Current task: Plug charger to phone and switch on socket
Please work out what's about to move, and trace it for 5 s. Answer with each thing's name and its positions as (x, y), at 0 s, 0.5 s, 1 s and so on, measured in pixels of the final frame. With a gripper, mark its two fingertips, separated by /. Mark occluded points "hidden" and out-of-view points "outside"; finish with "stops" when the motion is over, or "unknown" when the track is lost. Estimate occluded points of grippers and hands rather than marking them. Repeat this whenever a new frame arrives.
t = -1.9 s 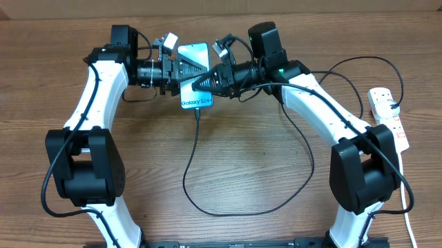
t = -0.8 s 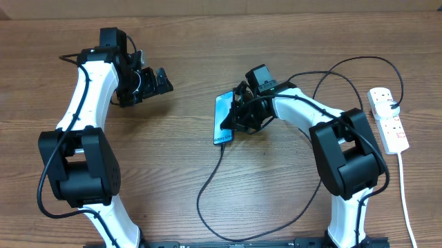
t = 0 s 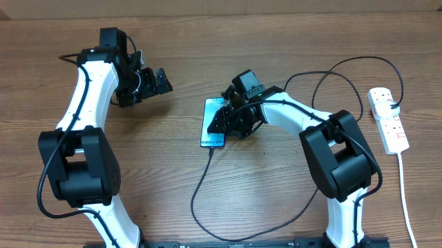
robot's right gripper: (211, 131)/(222, 133) (212, 122)/(230, 127) (240, 114)/(269, 122) (349, 96)/(382, 114) (426, 109)/outside (417, 115)/outside (407, 118)/(432, 142) (401, 117)/(424, 141) (399, 118)/(422, 141) (399, 119)/(421, 143) (397, 119)/(419, 143)

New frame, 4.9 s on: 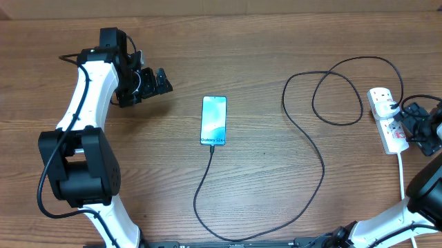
robot's left gripper: (142, 100)/(170, 90) (142, 100)/(170, 90) (142, 100)/(170, 90) (142, 100)/(170, 90) (142, 100)/(170, 90) (142, 100)/(170, 90) (142, 100)/(170, 90) (142, 100)/(170, 90) (140, 87)/(170, 78) (130, 75)/(164, 68) (141, 89)/(173, 84)
robot's right gripper: (398, 119)/(420, 143) (395, 120)/(417, 143) (392, 125)/(417, 149) (392, 114)/(415, 140) stops

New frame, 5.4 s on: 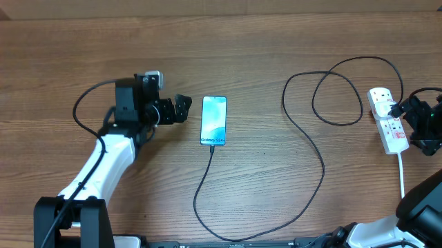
robot's left gripper: (160, 103)/(188, 102) (166, 112)/(194, 116) (159, 133)/(188, 136) (156, 149)/(185, 153) (150, 162)/(180, 164) (142, 146)/(175, 152) (139, 143)/(173, 150) stops

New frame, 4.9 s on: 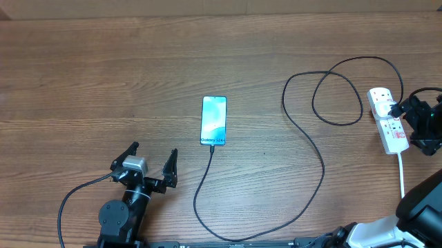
black charger cable: (305, 134) (305, 134) (305, 134) (305, 134) (305, 134) (305, 134) (305, 134) (300, 138) (298, 140) (301, 138) (302, 137)
robot's right gripper: (391, 113)/(414, 139) (377, 87)/(407, 109) (334, 85)/(367, 97) (332, 95)/(365, 107) (313, 125)/(341, 135) (306, 137)/(332, 144) (301, 149)/(328, 153) (291, 159)/(318, 159) (285, 166)/(313, 162) (287, 160)/(315, 156) (289, 153)/(319, 146)

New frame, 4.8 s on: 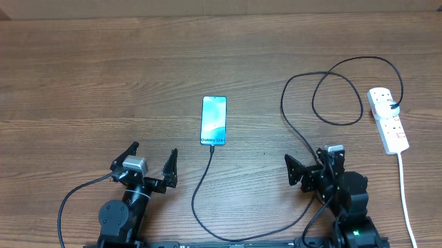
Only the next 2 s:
robot's right gripper: (288, 156)/(317, 150) (288, 151)/(319, 142) (293, 149)/(325, 137) stops

